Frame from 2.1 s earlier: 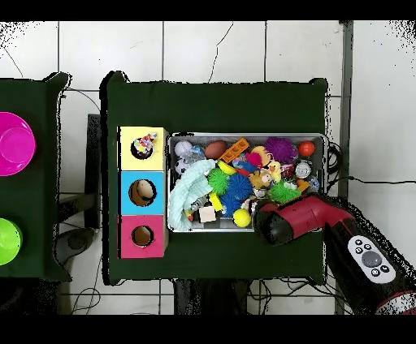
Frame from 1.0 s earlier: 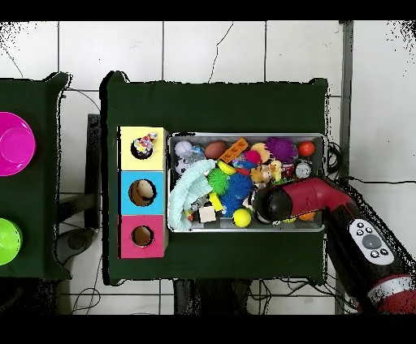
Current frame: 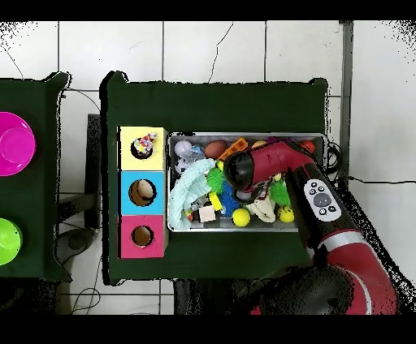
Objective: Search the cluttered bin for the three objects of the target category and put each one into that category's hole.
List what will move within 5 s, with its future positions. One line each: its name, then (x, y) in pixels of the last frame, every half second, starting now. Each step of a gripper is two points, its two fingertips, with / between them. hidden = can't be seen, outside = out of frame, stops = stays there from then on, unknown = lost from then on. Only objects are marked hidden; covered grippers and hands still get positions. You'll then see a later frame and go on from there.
blue spiky ball with eyes: (235, 184) (233, 183) (233, 181) (229, 180) (222, 180) (218, 178) (214, 176) (204, 142) (186, 105) (180, 99) (181, 102)
cream cloth: (262, 207) (261, 207) (262, 207) hidden hidden hidden hidden (201, 177) (194, 173) (189, 174) (190, 171)
mint green towel: (189, 191) (189, 191) (189, 191) (188, 190) (186, 190) (184, 189) (182, 188) stops
green spiky ball: (218, 180) (217, 179) (217, 179) (214, 179) (209, 180) (206, 181) (202, 181) (190, 181) (183, 181) stops
green spiky ball: (283, 193) (284, 193) (285, 194) hidden (276, 191) (275, 190) (276, 190) hidden hidden (274, 193) (272, 192)
long orange toy brick: (233, 150) (233, 150) (233, 150) (232, 150) (230, 149) (228, 146) stops
multicoloured pompom toy: hidden hidden hidden hidden hidden hidden hidden (182, 169) (174, 169) stops
gripper: (251, 196)/(262, 198) (249, 195)/(260, 197) (248, 191)/(259, 194) (241, 187)/(252, 189) (233, 177)/(243, 179) (231, 175)/(241, 178) (222, 175)/(230, 178) (197, 164)/(205, 168) (188, 159)/(196, 162) (181, 162)/(190, 163) (187, 160)/(194, 162)

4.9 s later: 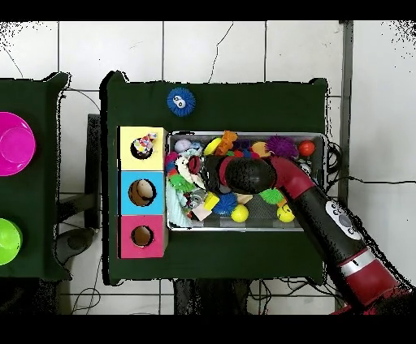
cream cloth: (188, 171) (197, 173) (209, 178) (220, 180) (226, 179) stops
green spiky ball: (182, 180) (187, 184) (189, 183) stops
multicoloured pompom toy: (173, 167) (177, 169) (185, 170) (192, 171) (199, 170) stops
gripper: (183, 161)/(192, 162) (195, 164)/(195, 164) (204, 169)/(209, 170) (218, 169)/(229, 170) (233, 168)/(245, 169) (253, 166)/(265, 166) (261, 169)/(273, 169) (261, 167)/(273, 169) (262, 167)/(274, 169) (259, 165)/(272, 167) (236, 148)/(249, 149)

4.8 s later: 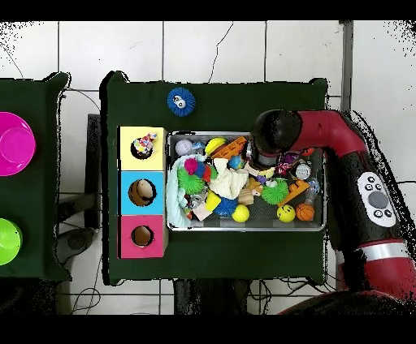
gripper: (250, 159)/(262, 161) (212, 125)/(225, 127) (196, 105)/(208, 107) (207, 98)/(218, 102) (211, 96)/(222, 100) (203, 94)/(214, 99) (190, 84)/(203, 89) (168, 78)/(181, 83) (173, 94)/(185, 97) (171, 101)/(183, 104) (196, 88)/(207, 91)

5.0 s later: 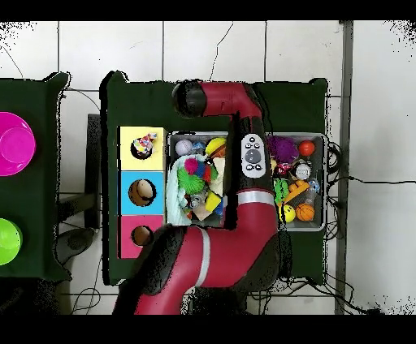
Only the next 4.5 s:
blue spiky ball with eyes: hidden hidden (208, 123) (218, 128) (225, 138) (207, 164) (215, 196) (229, 214) (228, 219) (228, 219)
gripper: (196, 88)/(207, 91) (195, 90)/(195, 90) (209, 111)/(209, 111) (235, 128)/(235, 128) (237, 127)/(237, 127) (217, 153)/(221, 155) (210, 167)/(224, 173) (215, 153)/(228, 158) (228, 126)/(240, 131) (237, 131)/(249, 135)

